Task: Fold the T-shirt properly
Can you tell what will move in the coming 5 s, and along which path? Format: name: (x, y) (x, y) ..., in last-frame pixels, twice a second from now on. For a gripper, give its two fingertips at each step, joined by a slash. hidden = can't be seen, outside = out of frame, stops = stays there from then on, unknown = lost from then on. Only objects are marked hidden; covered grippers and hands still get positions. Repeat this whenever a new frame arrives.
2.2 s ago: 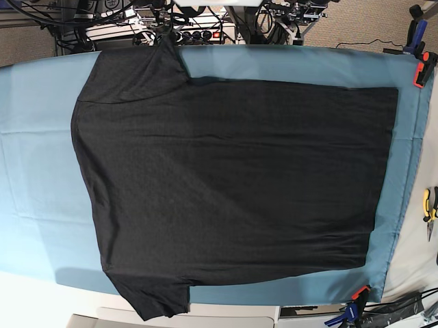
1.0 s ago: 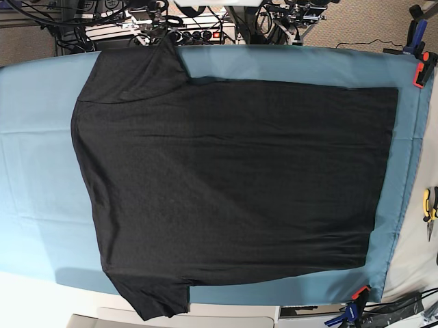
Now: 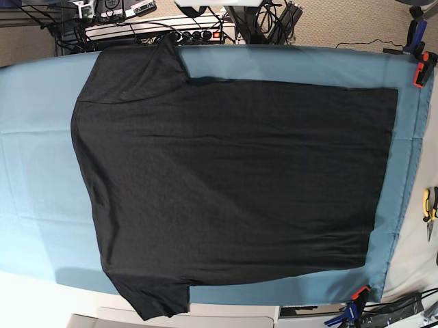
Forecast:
robot's left gripper: outside (319, 26)/(317, 25) (325, 52)/(324, 51) (345, 81)/(343, 81) (366, 95)/(365, 95) (429, 128)/(428, 128) (434, 119)/(433, 120) (434, 120)/(433, 120) (433, 119)/(432, 119) outside/(432, 121) (425, 110)/(420, 113)
robot's right gripper: outside (51, 49)/(50, 50) (76, 71)/(76, 71) (70, 70)/(70, 69) (59, 83)/(58, 83) (45, 77)/(44, 76) (71, 77)/(65, 69) (112, 85)/(106, 78) (122, 76)/(115, 70) (117, 69)/(117, 69) (117, 69)/(117, 69)

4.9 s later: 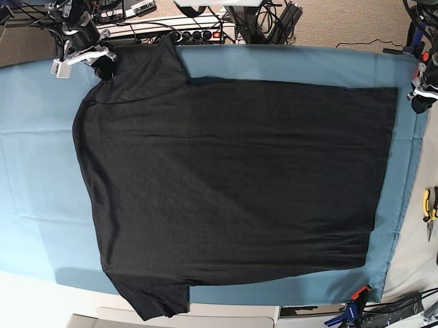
black T-shirt: (224, 175) (224, 175) (224, 175) (224, 175) (224, 175) (225, 175) (224, 174) (221, 170) (218, 162) (217, 156) (216, 145)
robot's left gripper: (426, 109)/(421, 112) (415, 102)/(409, 105) (402, 103)/(397, 105) (399, 101)/(394, 103) (397, 98)/(392, 99) (384, 102)/(383, 102) (381, 94)/(380, 94) (367, 76)/(367, 76) (391, 70)/(391, 70) (389, 56)/(389, 57) (404, 57)/(403, 57)
robot's right gripper: (117, 69)/(117, 69) (117, 69)/(117, 69) (117, 72)/(117, 71) (117, 72)/(117, 71) (117, 72)/(116, 71) (116, 72)/(116, 72) (127, 64)/(126, 64) (80, 53)/(79, 53) (82, 43)/(81, 43) (82, 30)/(81, 30) (53, 36)/(52, 36)

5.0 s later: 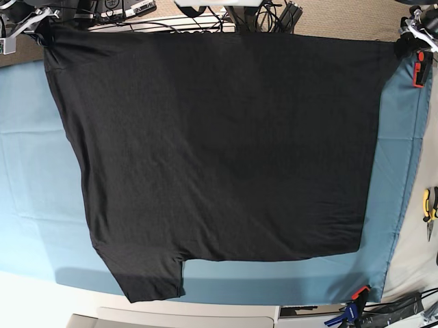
black T-shirt: (216, 145) (215, 142) (215, 138) (215, 147) (215, 164) (215, 172) (215, 177) stops
robot's left gripper: (404, 57)/(403, 57) (402, 52)/(402, 52) (400, 41)/(399, 41) (406, 72)/(405, 72) (423, 108)/(422, 108) (401, 108)/(400, 108) (386, 136)/(386, 136) (395, 154)/(394, 153) (372, 143)/(371, 143) (365, 162)/(364, 161) (373, 168)/(373, 168)
robot's right gripper: (53, 36)/(52, 36) (61, 25)/(60, 25) (61, 17)/(61, 17) (58, 55)/(58, 55) (74, 105)/(73, 105) (65, 132)/(63, 131) (71, 135)/(70, 135) (92, 142)/(91, 142) (87, 143)/(86, 143) stops

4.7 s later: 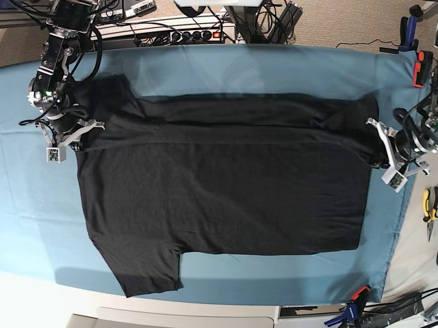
robot's left gripper: (374, 167)/(373, 166) (373, 169)/(372, 169) (359, 171)/(358, 170) (368, 183)/(368, 182) (366, 183)/(356, 176) (382, 188)/(372, 182) (421, 217)/(410, 215) (418, 204)/(408, 202) stops
robot's right gripper: (87, 143)/(86, 143) (87, 143)/(86, 143) (87, 143)/(86, 143) (86, 143)/(85, 143) (93, 144)/(77, 142) (44, 150)/(30, 144) (42, 105)/(31, 100) (62, 81)/(52, 74) (77, 94)/(69, 87) (90, 93)/(87, 91) (86, 102)/(86, 102)

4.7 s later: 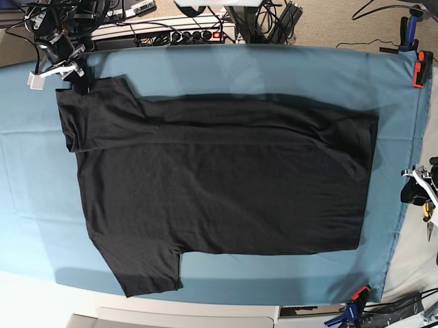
robot's left gripper: (416, 204)/(406, 202) (416, 204)/(406, 202) (418, 205)/(407, 203) (418, 205)/(407, 203) (418, 205)/(407, 203) (413, 183)/(403, 181) (411, 181)/(401, 179) (411, 182)/(401, 180) (404, 161)/(394, 160) (382, 135)/(372, 134) (391, 159)/(379, 158)
robot's right gripper: (92, 90)/(91, 89) (83, 112)/(82, 112) (138, 158)/(137, 158) (136, 168)/(125, 169) (135, 165)/(121, 166) (57, 109)/(43, 100) (57, 106)/(50, 94) (87, 115)/(80, 106) (94, 105)/(93, 105) stops

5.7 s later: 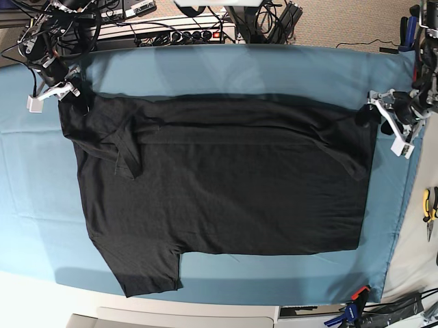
black T-shirt: (216, 180) (216, 180) (216, 180) (216, 180) (216, 179) (214, 166) (212, 151) (210, 144) (208, 141) (206, 139) (206, 139)
robot's left gripper: (383, 132)/(360, 125) (373, 135)/(350, 130) (362, 123)/(350, 121) (356, 119)/(355, 119) (356, 119)/(355, 119) (365, 103)/(363, 103) (358, 80)/(357, 80) (354, 68)/(352, 67) (354, 68)/(352, 67) (354, 68)/(352, 67) (359, 70)/(348, 67)
robot's right gripper: (94, 105)/(94, 104) (94, 105)/(94, 104) (94, 105)/(94, 104) (95, 105)/(94, 105) (95, 104)/(94, 103) (85, 83)/(84, 83) (73, 65)/(73, 64) (73, 58)/(73, 58) (62, 57)/(62, 57) (63, 58)/(62, 58) (59, 63)/(51, 61)

